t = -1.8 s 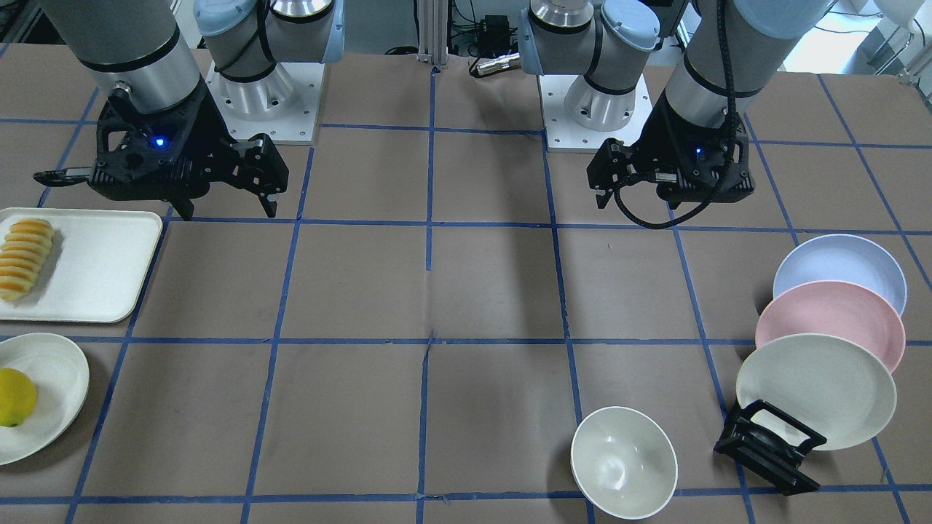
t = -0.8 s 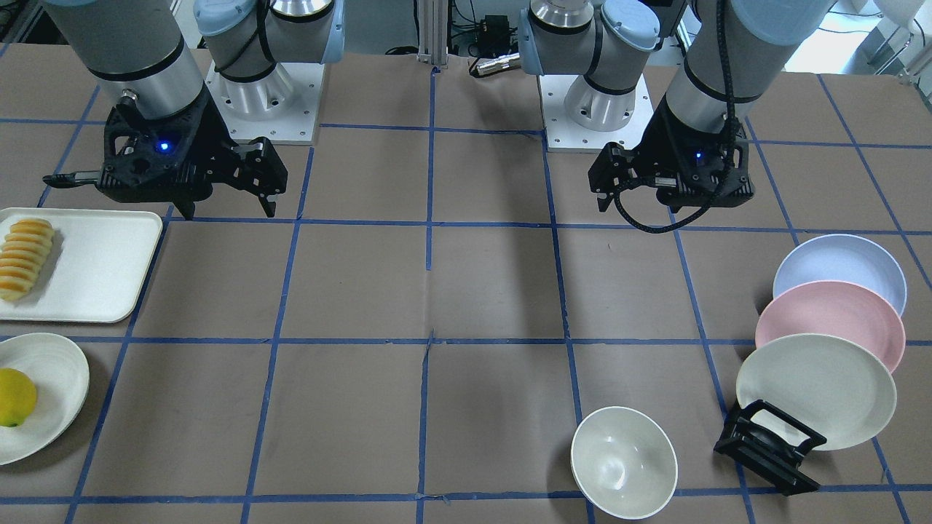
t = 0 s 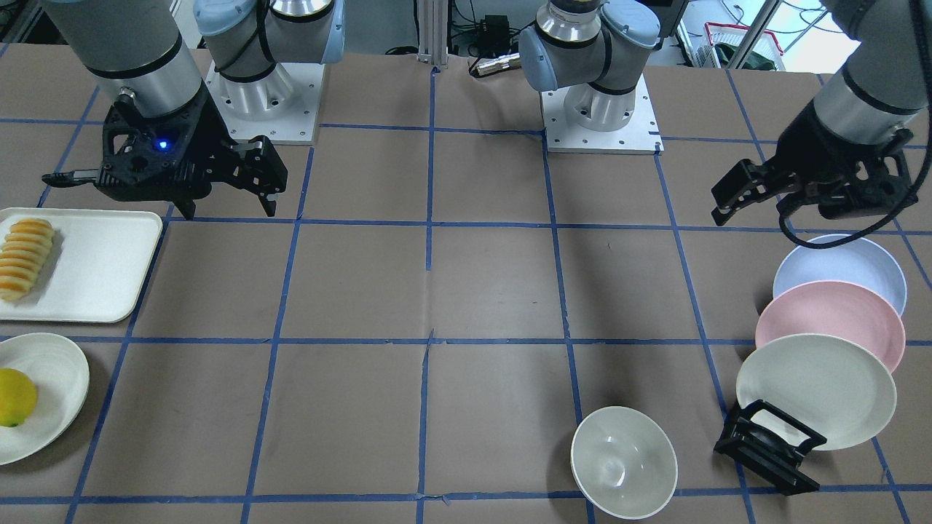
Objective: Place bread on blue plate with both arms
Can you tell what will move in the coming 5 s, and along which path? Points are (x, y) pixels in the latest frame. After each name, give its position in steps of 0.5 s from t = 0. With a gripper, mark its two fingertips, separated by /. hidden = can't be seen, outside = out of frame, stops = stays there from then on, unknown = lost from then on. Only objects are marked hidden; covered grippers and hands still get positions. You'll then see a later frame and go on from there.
blue plate: (840, 278) (840, 278) (840, 278) (840, 278) (840, 278) (840, 278) (841, 276) (842, 273) (844, 269) (847, 260) (855, 244)
robot's left gripper: (776, 213)/(717, 220) (867, 204)/(811, 208) (931, 195)/(877, 195) outside/(893, 213) outside/(888, 245) (921, 260)/(885, 267) (905, 269)/(872, 276) (888, 272)/(871, 276) (882, 267)/(882, 268) (899, 262)/(899, 262) (910, 242)/(910, 242)

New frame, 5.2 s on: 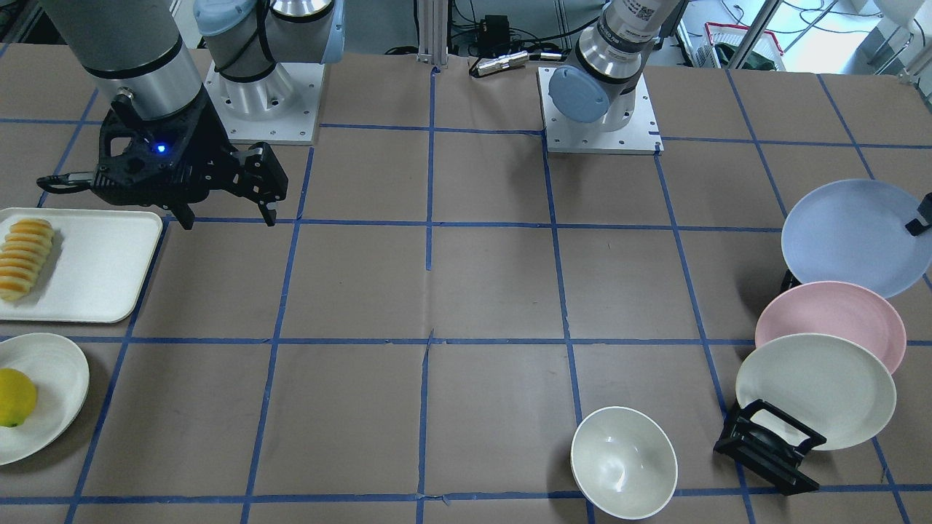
blue plate: (858, 239) (824, 224) (737, 260) (644, 301) (552, 342) (475, 371) (442, 363) (427, 363) stops
striped bread roll: (22, 259) (22, 259) (22, 259) (22, 259) (22, 259) (22, 259) (22, 259) (22, 259) (22, 259) (9, 253) (72, 284)
robot's left gripper: (911, 232)/(911, 232) (885, 211)/(885, 211) (797, 246)/(797, 246) (686, 297)/(686, 297) (588, 332)/(588, 332) (524, 350)/(524, 350) (485, 344)/(485, 344) (481, 340)/(476, 342) (509, 326)/(465, 343) (585, 310)/(533, 324) (709, 267)/(645, 274)
robot's right gripper: (269, 221)/(194, 224) (263, 223)/(188, 225) (181, 231)/(108, 231) (65, 234)/(2, 236) (12, 245)/outside (25, 260)/outside (47, 268)/outside (47, 265)/outside (37, 266)/(10, 267) (12, 262)/(3, 263) (49, 280)/(40, 280)

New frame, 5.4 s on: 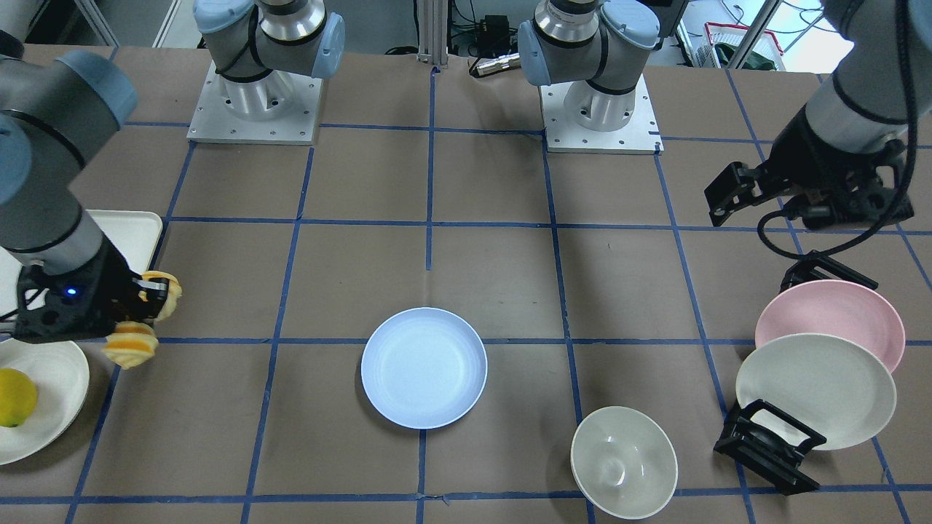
striped bread roll: (144, 319) (281, 349) (419, 380) (438, 378) (423, 367) (419, 367) stops
robot's left gripper: (782, 216)/(714, 222) (790, 167)/(726, 178) (780, 193)/(721, 211) (731, 201)/(666, 213) (721, 202)/(654, 211) (710, 204)/(643, 211) (676, 203)/(609, 200) (685, 198)/(618, 195) stops
robot's right gripper: (152, 330)/(143, 331) (346, 390)/(337, 391) (452, 394)/(444, 394) (446, 373)/(438, 373) (435, 357)/(415, 357) (444, 356)/(391, 357) (406, 357)/(342, 357) (352, 257)/(284, 257) (298, 192)/(231, 192) (282, 192)/(208, 192) (291, 200)/(216, 201)

